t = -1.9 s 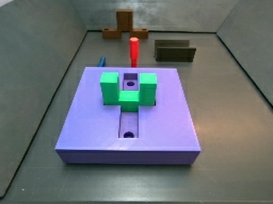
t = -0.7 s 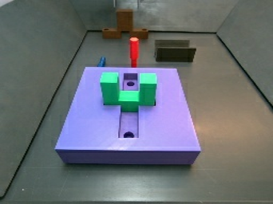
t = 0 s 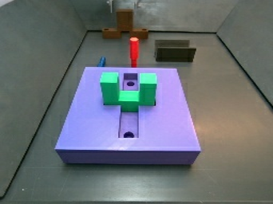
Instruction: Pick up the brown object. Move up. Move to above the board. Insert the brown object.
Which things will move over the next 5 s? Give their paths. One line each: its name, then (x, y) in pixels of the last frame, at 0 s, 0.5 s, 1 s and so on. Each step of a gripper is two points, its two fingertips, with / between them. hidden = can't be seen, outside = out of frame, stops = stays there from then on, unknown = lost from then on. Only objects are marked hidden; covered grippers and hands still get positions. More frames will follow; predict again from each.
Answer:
brown T-shaped block: (125, 26) (125, 26) (125, 26) (125, 26) (125, 25) (124, 25) (124, 25) (123, 25) (123, 14) hidden hidden
gripper: (134, 13)/(112, 11) (133, 18)/(112, 15) (133, 19)/(112, 16) (133, 20)/(112, 17) (133, 19)/(112, 17) (128, 18)/(118, 17) (127, 18)/(117, 17) (128, 18)/(118, 17) (127, 6)/(117, 5) outside outside

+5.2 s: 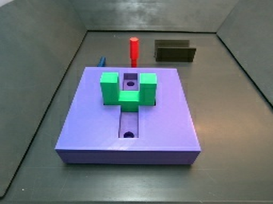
brown T-shaped block: hidden hidden hidden hidden (133, 0) (133, 13) (133, 27) (133, 40) (128, 54) (124, 67) (122, 78)
gripper: outside outside outside outside outside outside outside (130, 12)/(125, 5) (125, 29)/(123, 20) (124, 51)/(126, 40) (122, 64)/(126, 52)

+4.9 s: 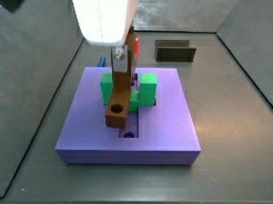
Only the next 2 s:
brown T-shaped block: (122, 78) (124, 79) (131, 87) (129, 92) (130, 92)
gripper: (122, 62)/(126, 50) (125, 64)/(128, 53) (131, 71)/(133, 60) (129, 76)/(131, 65) (130, 76)/(131, 65)

